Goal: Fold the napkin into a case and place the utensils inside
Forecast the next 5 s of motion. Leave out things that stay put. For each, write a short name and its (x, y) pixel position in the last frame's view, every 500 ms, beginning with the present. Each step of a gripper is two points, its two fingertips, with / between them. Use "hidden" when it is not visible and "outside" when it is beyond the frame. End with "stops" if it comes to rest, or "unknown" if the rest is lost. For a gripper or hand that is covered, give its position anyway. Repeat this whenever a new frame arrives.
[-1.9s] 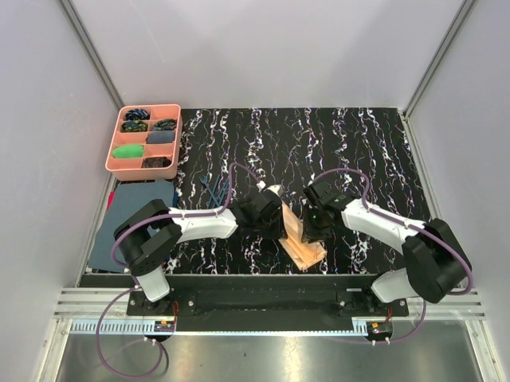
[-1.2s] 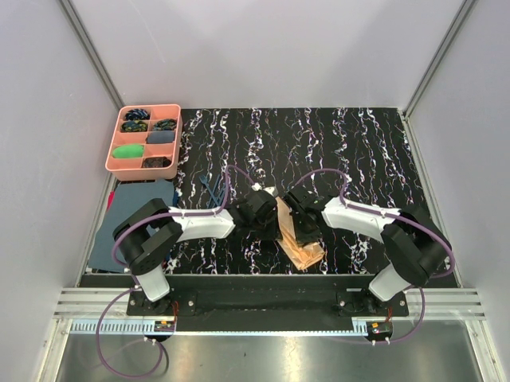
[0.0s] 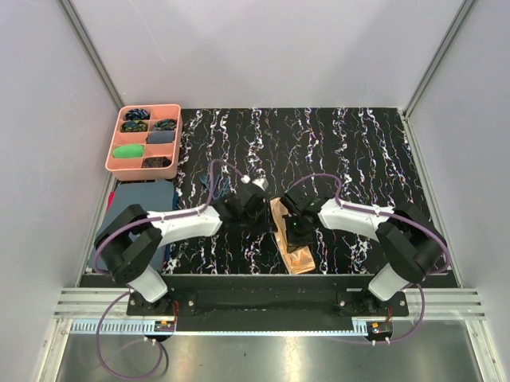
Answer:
peach cloth napkin: (292, 237) (291, 237) (289, 237) (288, 236) (286, 235) (285, 234) (284, 234) (284, 233) (284, 233) (283, 232) (265, 229)
robot's left gripper: (273, 230)/(276, 229) (281, 223)/(283, 222) (278, 222)/(279, 222) (276, 221)/(277, 221) (274, 220)/(274, 220) (272, 220)/(273, 219) (276, 221)/(276, 221) (275, 221)/(276, 221) (272, 218)/(275, 217) (265, 210)/(271, 208) (228, 198)/(230, 197)
robot's right gripper: (289, 251)/(289, 251) (288, 250)/(288, 250) (281, 240)/(290, 240) (279, 241)/(289, 239) (275, 241)/(286, 239) (275, 239)/(288, 235) (266, 244)/(280, 239) (272, 249)/(284, 243) (282, 242)/(283, 242) (282, 242)/(282, 242) (259, 237)/(259, 237)

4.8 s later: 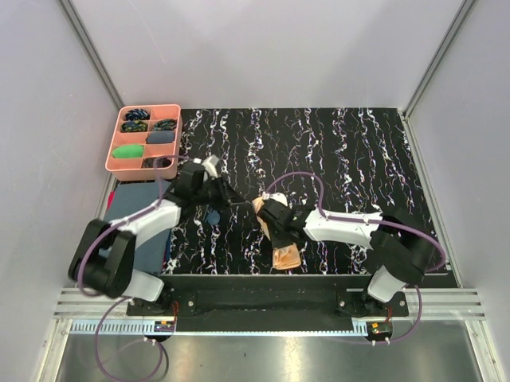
peach cloth napkin: (278, 233) (244, 221) (245, 223) (256, 227) (260, 227) (261, 227) (262, 226) (265, 224) (267, 221) stops
blue plastic fork: hidden (209, 190) hidden hidden hidden hidden (209, 190) (209, 190) (209, 190) hidden (258, 225)
robot's left gripper: (242, 202)/(245, 201) (216, 202)/(219, 201) (216, 210)/(218, 209) (240, 206)/(242, 205) (251, 205)/(253, 205) (255, 205)/(256, 205) (247, 196)/(254, 194) (209, 193)/(218, 190) (204, 189)/(212, 186) (214, 181)/(214, 181) (264, 215)/(264, 215)
robot's right gripper: (276, 244)/(276, 244) (239, 221)/(239, 221) (254, 232)/(254, 232) (270, 235)/(275, 237) (269, 235)/(274, 235) (275, 252)/(275, 252) (263, 255)/(264, 255) (270, 248)/(272, 248) (273, 227)/(288, 226) (280, 209)/(303, 208) (274, 195)/(290, 197)

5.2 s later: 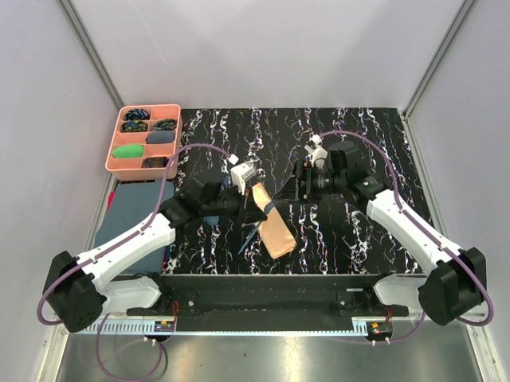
blue plastic fork: (258, 225) (268, 232) (263, 238) (257, 244) (250, 250) (251, 249) (251, 251) (253, 244) (268, 240) (286, 236) (293, 232)
robot's left gripper: (267, 217)/(267, 217) (276, 224)/(276, 224) (268, 228)/(281, 242) (260, 242)/(261, 243) (259, 263)/(259, 264) (262, 264)/(262, 264) (262, 265)/(262, 265) (247, 223)/(256, 222) (235, 194)/(237, 194) (254, 198)/(254, 198) (256, 194)/(256, 194)
robot's right gripper: (274, 198)/(287, 201) (275, 206)/(276, 206) (280, 204)/(280, 204) (282, 195)/(292, 196) (276, 233)/(278, 224) (267, 233)/(267, 229) (267, 236)/(266, 234) (268, 236)/(268, 236) (303, 251)/(303, 251) (305, 255)/(305, 255) (301, 243)/(301, 243)

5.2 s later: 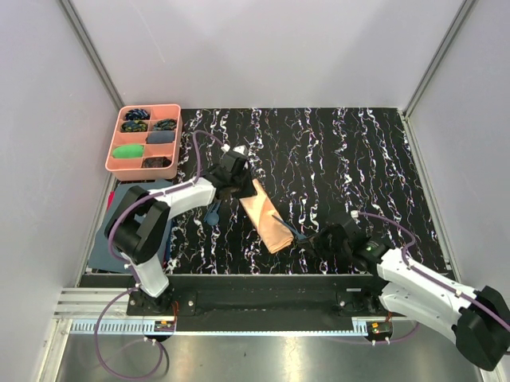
blue plastic fork: (292, 230) (284, 224) (277, 217) (274, 213) (271, 212) stops
blue plastic spoon: (218, 205) (218, 205) (218, 205) (218, 205) (218, 205) (218, 205) (218, 205) (218, 205) (219, 205) (224, 205) (233, 205)
robot's left gripper: (256, 193)/(256, 193) (251, 196)/(251, 196) (250, 197)/(250, 197) (250, 199)/(250, 199) (250, 197)/(250, 197) (237, 186)/(249, 183) (217, 185)/(226, 186) (215, 203)/(220, 204) (218, 205)/(222, 206) (222, 210)/(223, 210) (235, 205)/(236, 205)
robot's right gripper: (299, 243)/(299, 243) (291, 236)/(291, 236) (286, 231)/(286, 231) (277, 227)/(277, 227) (275, 225)/(275, 225) (270, 221)/(277, 236) (274, 236)/(288, 244) (280, 235)/(296, 238) (282, 235)/(297, 238) (281, 234)/(298, 239) (275, 229)/(292, 233)

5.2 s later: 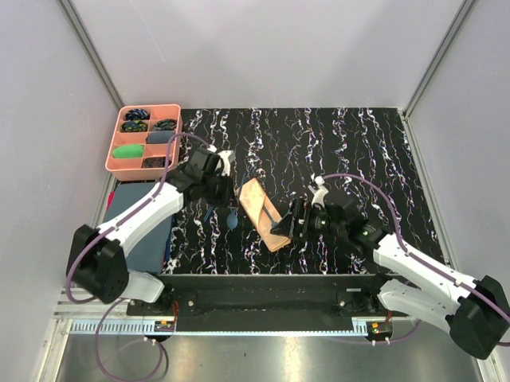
blue plastic spoon: (236, 205) (246, 190) (255, 180) (258, 182) (260, 179) (263, 190) (287, 199) (290, 232) (287, 238) (283, 232) (277, 226)
robot's left gripper: (237, 206)/(238, 206) (254, 185)/(255, 185) (257, 182)/(257, 182) (260, 183)/(260, 183) (262, 183)/(262, 183) (253, 185)/(260, 187) (240, 187)/(244, 185) (249, 196)/(253, 195) (251, 197)/(254, 196) (247, 195)/(250, 194) (245, 202)/(245, 202)
robot's right gripper: (272, 231)/(288, 235) (263, 218)/(269, 234) (271, 201)/(269, 217) (266, 196)/(263, 209) (266, 196)/(263, 205) (271, 212)/(271, 212) (303, 221)/(303, 221) (307, 249)/(307, 249) (303, 247)/(303, 247) (301, 244)/(301, 244) (292, 237)/(292, 237)

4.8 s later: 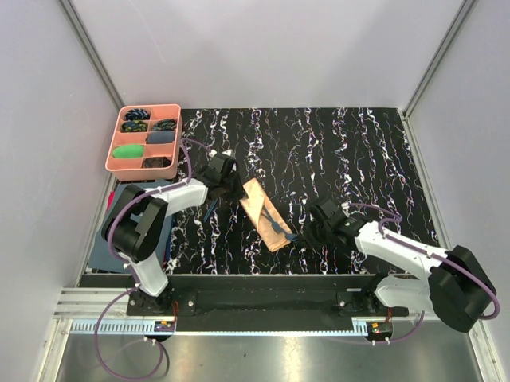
blue plastic spoon: (280, 228) (270, 222) (266, 219) stops
blue plastic knife: (215, 200) (215, 200) (215, 200) (215, 200) (215, 200) (217, 200) (218, 200) (223, 203) (225, 206) stops
robot's left gripper: (247, 196)/(247, 196) (245, 203)/(245, 203) (245, 204)/(245, 204) (226, 198)/(244, 193) (206, 194)/(223, 196) (216, 191)/(227, 194) (223, 191)/(223, 191) (220, 193)/(223, 193) (222, 204)/(235, 208) (226, 202)/(227, 202) (216, 211)/(216, 211)
robot's right gripper: (296, 239)/(296, 239) (284, 235)/(284, 235) (278, 233)/(278, 233) (274, 228)/(280, 241) (271, 228)/(290, 237) (286, 228)/(306, 228) (283, 232)/(305, 230) (265, 227)/(287, 223) (267, 225)/(288, 221) (269, 224)/(290, 220) (251, 223)/(270, 220)

